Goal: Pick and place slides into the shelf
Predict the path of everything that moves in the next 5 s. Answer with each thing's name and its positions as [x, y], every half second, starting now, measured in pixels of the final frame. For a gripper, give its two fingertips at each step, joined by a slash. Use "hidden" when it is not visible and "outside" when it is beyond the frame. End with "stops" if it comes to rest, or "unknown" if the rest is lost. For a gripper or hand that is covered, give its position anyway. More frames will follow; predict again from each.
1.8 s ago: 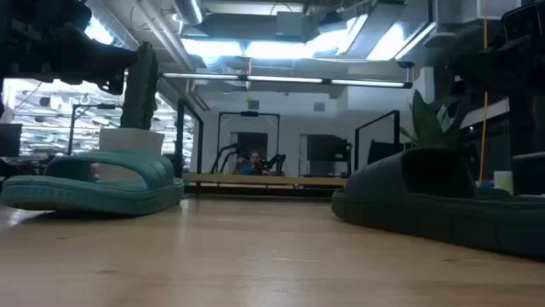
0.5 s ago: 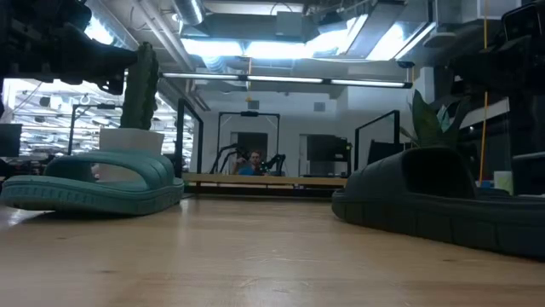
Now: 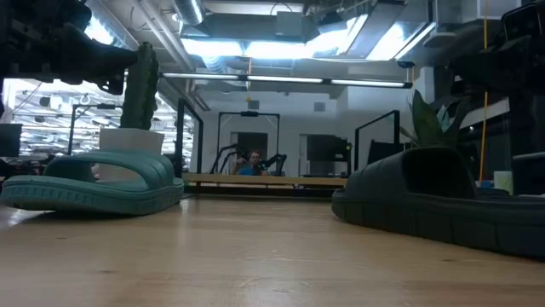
robot's left gripper: [137, 59]/[137, 59] [137, 59]/[137, 59] [137, 59]/[137, 59] [137, 59]/[137, 59] [137, 59]/[137, 59] [137, 59]/[137, 59] [137, 59]/[137, 59] [137, 59]/[137, 59] [134, 53]/[134, 53] [138, 50]/[138, 50] [144, 47]/[144, 47]
robot's right gripper: [455, 62]/[452, 63] [455, 62]/[452, 63] [455, 63]/[452, 63] [455, 63]/[452, 63] [455, 62]/[452, 63] [455, 62]/[452, 63] [455, 62]/[452, 63] [455, 62]/[452, 64] [454, 63]/[451, 64] [454, 62]/[452, 63] [450, 42]/[448, 44]

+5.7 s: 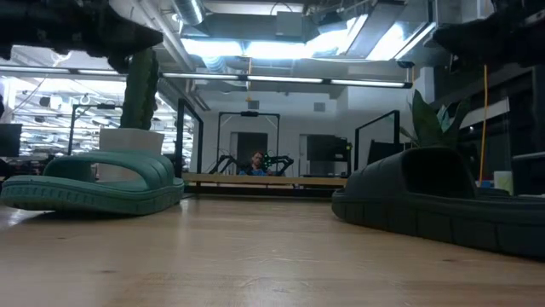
robot's left gripper: [164, 37]/[164, 37] [172, 28]/[172, 28] [166, 20]/[166, 20] [187, 5]/[187, 5] outside outside outside outside outside outside outside
robot's right gripper: [435, 36]/[435, 36] [418, 34]/[418, 34] [411, 23]/[411, 23] [402, 45]/[402, 45] [439, 35]/[438, 35] [458, 75]/[457, 75] [480, 81]/[480, 81] [478, 77]/[474, 77] [487, 122]/[456, 116] [459, 162]/[434, 149] [433, 161]/[415, 150]

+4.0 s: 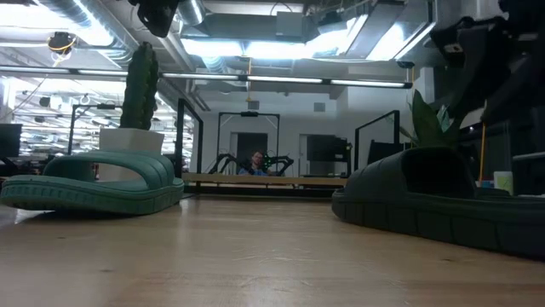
black slide sandal: [450, 203] [450, 203] [450, 203] [446, 193] [427, 150] [364, 96] [318, 63] [317, 38] [313, 35] [312, 34] [310, 41]
robot's left gripper: outside outside outside [216, 0]/[216, 0] [216, 3]/[216, 3] [217, 4]/[217, 4] [218, 2]/[218, 2] outside outside [273, 8]/[276, 9] [283, 5]/[289, 6]
robot's right gripper: [487, 122]/[456, 116] [459, 162]/[434, 149] [433, 161]/[415, 150] [420, 159]/[409, 152] [401, 154]/[399, 153] [330, 92]/[329, 91] [310, 55]/[310, 54] [314, 33]/[314, 32] [312, 28]/[312, 28] [312, 29]/[312, 28] [311, 37]/[311, 36]

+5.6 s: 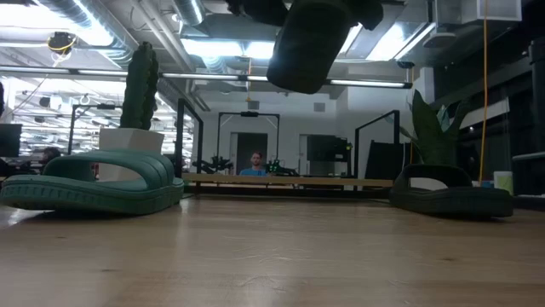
black slide sandal: [309, 43] [307, 44] [305, 49] [304, 49] [295, 51] [283, 59] [274, 52] [262, 43] [255, 70] [247, 101] [243, 125]
robot's left gripper: [290, 22]/[296, 25] [290, 26]/[296, 30] [290, 33]/[295, 36] [288, 36]/[293, 39] [287, 37]/[288, 37] [272, 46]/[272, 46] [264, 29]/[264, 29] [256, 32]/[256, 32] [249, 59]/[249, 59] [242, 92]/[242, 92] [243, 107]/[243, 107]
robot's right gripper: [311, 38]/[311, 37] [309, 37]/[309, 37] [309, 38]/[309, 38] [309, 38]/[309, 37] [308, 35]/[308, 35] [308, 32]/[308, 28] [339, 44]/[338, 43] [342, 53]/[342, 53] [354, 74]/[354, 74] [362, 84]/[362, 84] [360, 80]/[360, 80]

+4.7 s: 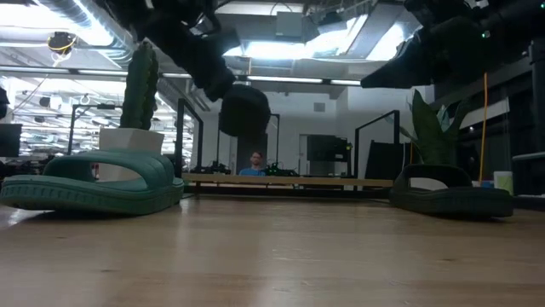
black slide sandal: [244, 111] [242, 134] [239, 140] [236, 146] [232, 153] [226, 155] [220, 158] [217, 160] stops
robot's left gripper: [242, 99]/[242, 99] [241, 119]/[241, 119] [241, 127]/[241, 127] [239, 131]/[239, 132] [234, 131]/[235, 135] [232, 126]/[233, 135] [233, 125]/[232, 135] [233, 128]/[232, 137] [261, 84]/[264, 93] [261, 15]/[267, 20] [253, 1]/[257, 1]
robot's right gripper: [361, 84]/[361, 84] [359, 79]/[359, 79] [359, 79]/[359, 79] [359, 79]/[359, 79] [359, 79]/[359, 79] [359, 79]/[359, 79] [360, 81]/[360, 81] [360, 80]/[360, 80] [360, 79]/[360, 79] [356, 66]/[356, 66] [348, 42]/[348, 42]

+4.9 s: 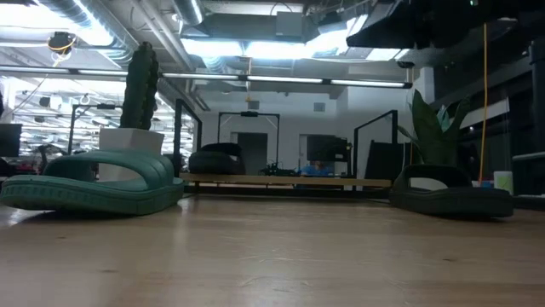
black slide sandal: [450, 194] [450, 194] [450, 194] [450, 194] [450, 194] [450, 193] [450, 193] [447, 192] [426, 168] [377, 101] [343, 120]
robot's left gripper: outside [249, 9]/[249, 4] [253, 28]/[254, 28] [235, 61]/[235, 61] [222, 86]/[222, 86] [222, 86]/[222, 86] [222, 86]/[222, 86] [222, 85]/[222, 85] [222, 85]/[222, 85] [222, 85]/[222, 85] [225, 80]/[225, 79]
robot's right gripper: [348, 41]/[347, 41] [373, 65]/[373, 65] [439, 112]/[439, 112] [455, 144]/[452, 143] [454, 152]/[448, 148] [441, 167]/[438, 161] [440, 174]/[436, 167] [431, 174]/[430, 171] [416, 159]/[416, 159] [358, 84]/[357, 84] [331, 90]/[331, 90]

